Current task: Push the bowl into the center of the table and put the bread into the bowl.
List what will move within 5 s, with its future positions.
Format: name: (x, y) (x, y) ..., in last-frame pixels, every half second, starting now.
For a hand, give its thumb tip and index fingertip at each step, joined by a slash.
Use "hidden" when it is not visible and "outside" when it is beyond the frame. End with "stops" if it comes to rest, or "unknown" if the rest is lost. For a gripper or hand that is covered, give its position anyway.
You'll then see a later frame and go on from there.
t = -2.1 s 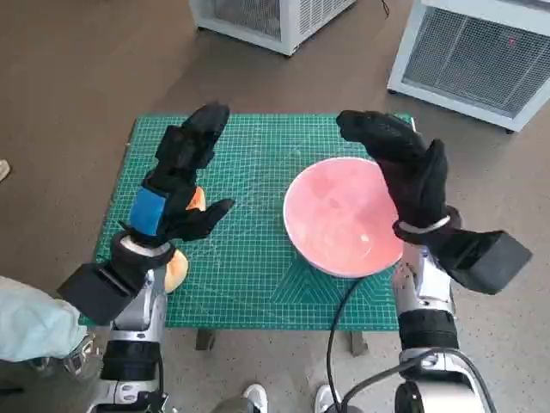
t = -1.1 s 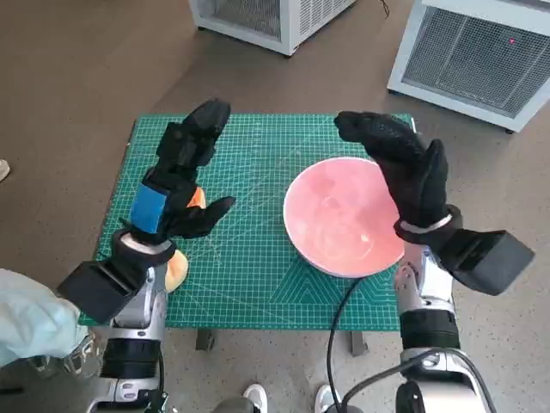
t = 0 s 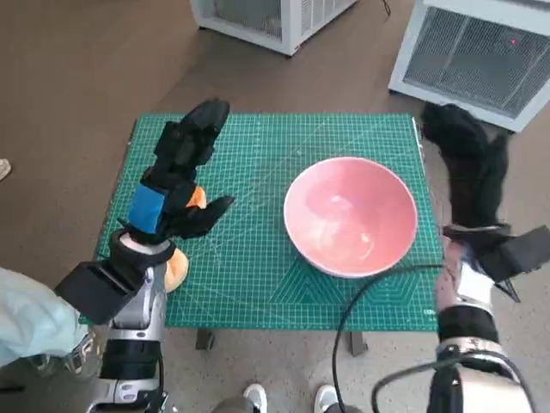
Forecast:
pink bowl: (349, 218) (349, 218) (349, 218) (349, 218) (323, 219) (296, 219) (280, 222) (274, 224) stops
hand on the left: (232, 199)/(226, 104) (233, 199)/(226, 104) (230, 200)/(223, 105) (226, 200)/(218, 105) (221, 206)/(212, 110) (211, 210)/(199, 114) (202, 214)/(186, 119) (200, 216)/(182, 121) (202, 213)/(183, 120) (212, 204)/(195, 114) (223, 200)/(210, 104)
hand on the right: (502, 135)/(429, 108) (497, 144)/(435, 131) (477, 156)/(425, 147) (454, 168)/(411, 161) (431, 157)/(388, 151) (399, 143)/(358, 140) (380, 139)/(339, 139) (377, 132)/(335, 131) (395, 112)/(347, 107) (410, 112)/(341, 98) (421, 132)/(329, 111)

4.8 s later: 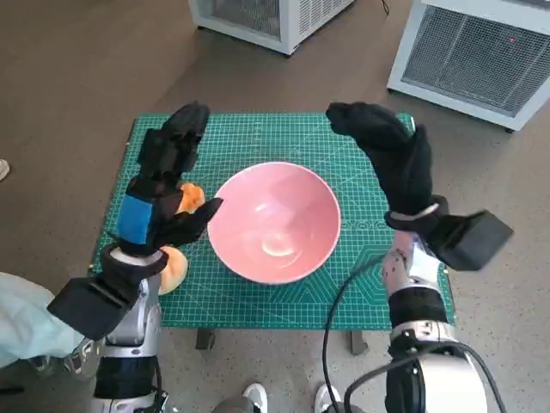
long bread roll: (174, 202) (174, 202) (174, 202) (174, 202) (174, 202) (174, 202) (174, 202) (174, 203) (175, 204) (171, 200) (166, 156)
hand on the left: (221, 200)/(205, 108) (227, 200)/(217, 100) (205, 197)/(192, 95) (169, 200)/(160, 122) (156, 209)/(151, 141) (155, 219)/(160, 154) (167, 226)/(177, 168) (174, 226)/(189, 177) (174, 223)/(192, 184) (172, 219)/(187, 181) (162, 182)/(181, 132)
hand on the right: (420, 127)/(332, 108) (423, 139)/(326, 116) (420, 140)/(322, 117) (419, 140)/(322, 117) (413, 140)/(319, 119) (415, 141)/(320, 118) (415, 140)/(320, 117) (416, 142)/(321, 119) (418, 145)/(323, 123) (421, 145)/(324, 123) (423, 145)/(326, 123)

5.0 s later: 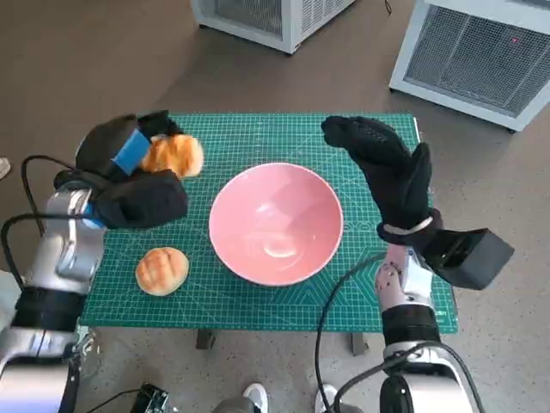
long bread roll: (166, 156) (214, 166) (267, 210) (274, 216) (266, 238) (278, 234) (290, 231) stops
hand on the left: (162, 182)/(181, 132) (209, 188)/(232, 140) (253, 226)/(290, 189) (259, 236)/(298, 196) (249, 251)/(298, 182) (202, 271)/(240, 185) (155, 291)/(181, 188) (152, 307)/(179, 212) (153, 310)/(180, 226) (156, 303)/(184, 234) (159, 296)/(188, 241)
hand on the right: (423, 145)/(326, 123) (423, 145)/(325, 123) (419, 150)/(323, 129) (420, 150)/(324, 130) (422, 151)/(325, 130) (421, 151)/(325, 130) (420, 151)/(325, 131) (415, 151)/(321, 133) (413, 151)/(319, 134) stops

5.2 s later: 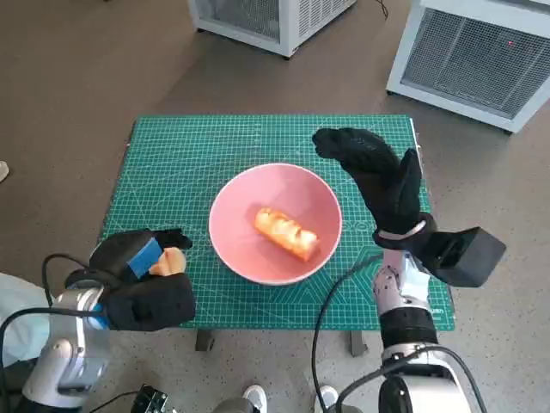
round bread bun: (162, 271) (160, 267) (164, 237) (193, 192) (231, 180) (265, 188) (267, 234) (271, 251) stops
hand on the left: (160, 293)/(190, 244) (160, 288)/(187, 255) (168, 254)/(191, 224) (197, 215)/(221, 189) (234, 205)/(261, 183) (268, 210)/(298, 191) (269, 235)/(308, 192) (275, 226)/(306, 150) (258, 208)/(259, 113) (231, 193)/(216, 91) (209, 186)/(200, 88)
hand on the right: (411, 151)/(316, 135) (411, 152)/(317, 136) (412, 152)/(317, 136) (414, 153)/(318, 136) (416, 153)/(321, 135) (420, 152)/(324, 134) (425, 152)/(328, 132) (425, 150)/(328, 130) (425, 142)/(326, 121) (422, 129)/(322, 107) (417, 119)/(318, 95)

